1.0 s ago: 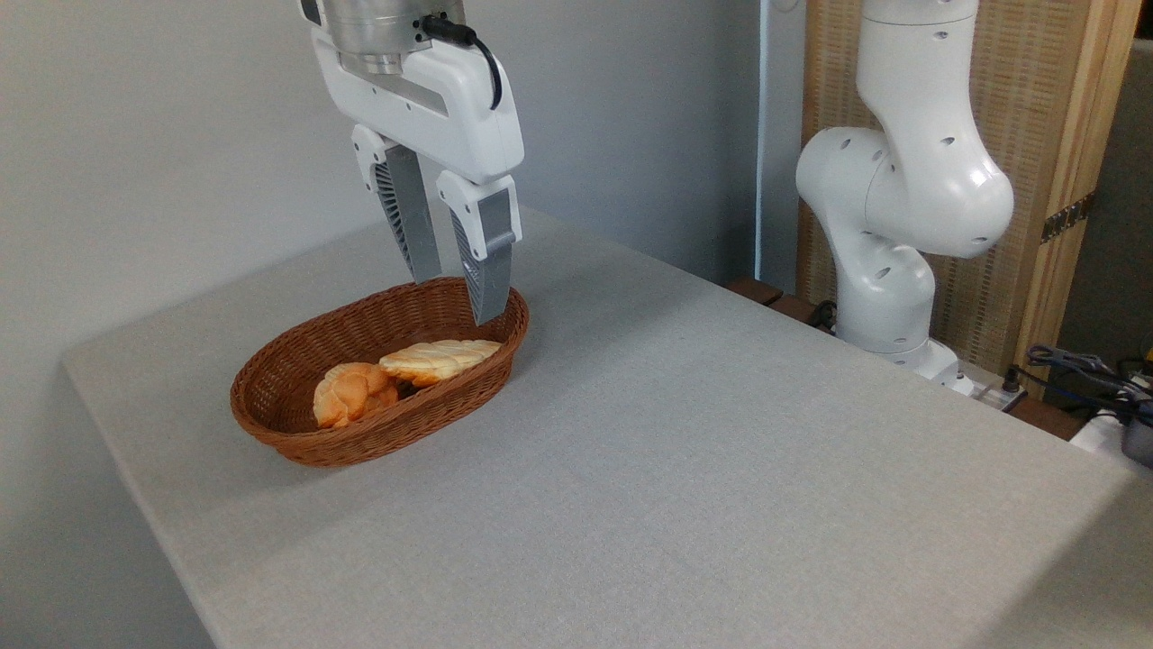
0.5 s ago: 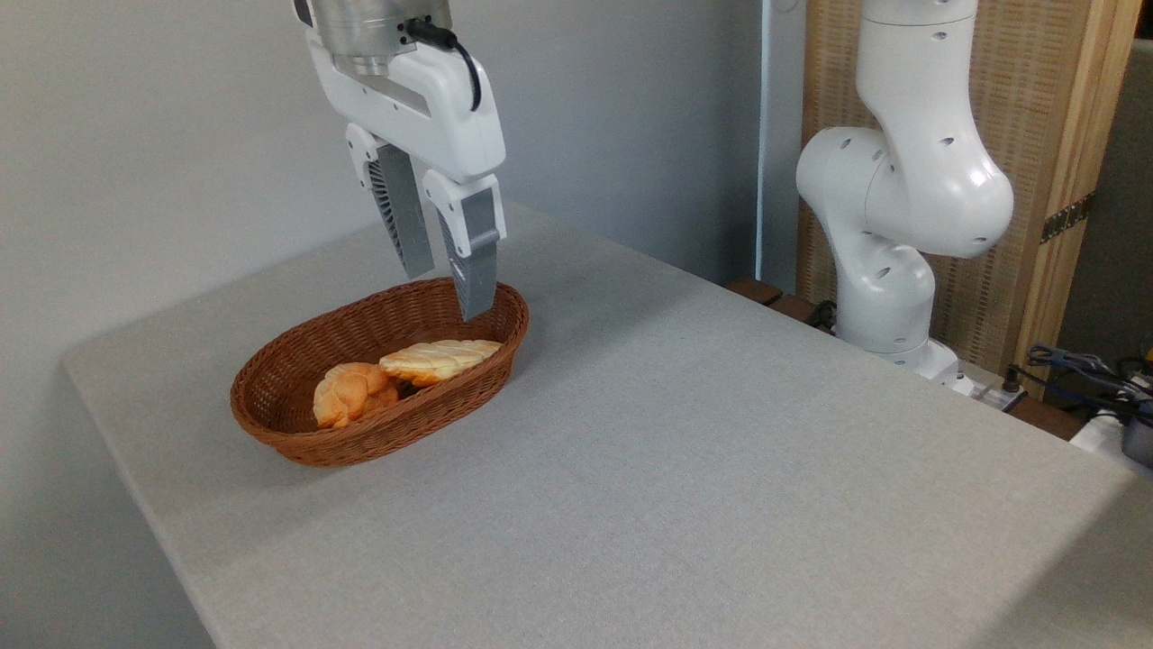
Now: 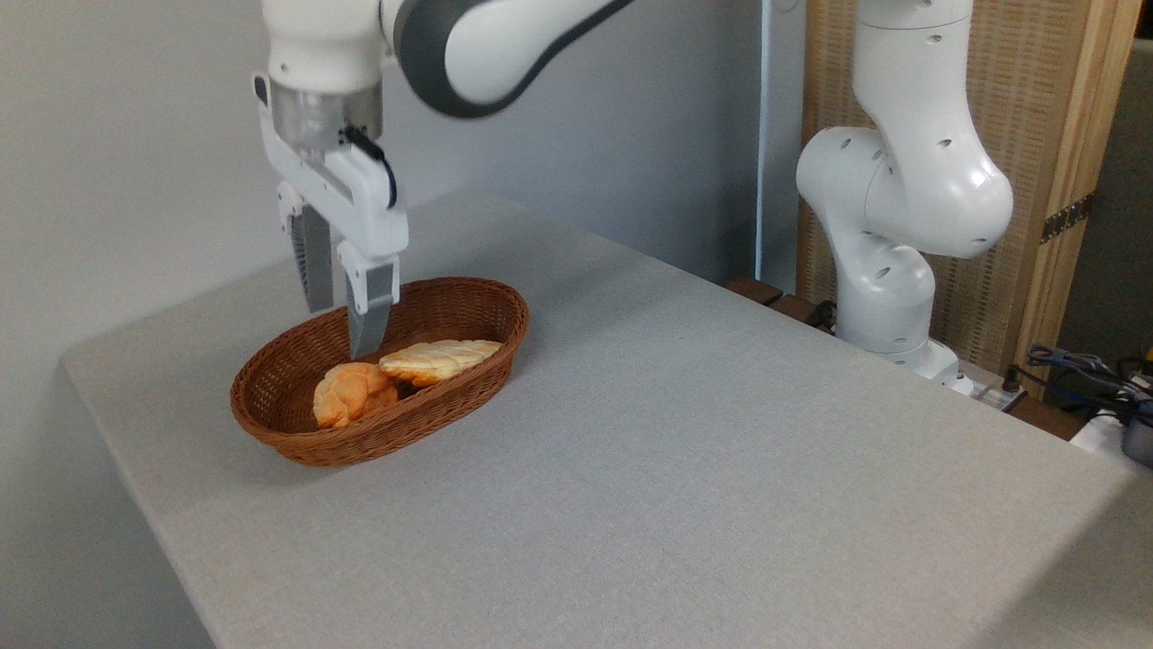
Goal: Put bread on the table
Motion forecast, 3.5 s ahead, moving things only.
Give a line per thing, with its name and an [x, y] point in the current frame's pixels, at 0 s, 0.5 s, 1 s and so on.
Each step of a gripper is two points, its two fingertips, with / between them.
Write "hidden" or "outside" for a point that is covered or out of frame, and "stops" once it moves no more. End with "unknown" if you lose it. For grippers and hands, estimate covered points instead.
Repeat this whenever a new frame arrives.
round orange bread roll: [355, 395] [355, 395] [353, 395] [335, 386] [370, 456] [406, 526] [441, 597] [429, 603]
robot gripper: [321, 310]/[364, 355] [321, 366]/[360, 407] [331, 377]/[362, 413] [315, 366]/[337, 391] [340, 385]/[365, 413] [366, 404]/[393, 434] [391, 424]/[422, 456] [384, 339]/[437, 372]

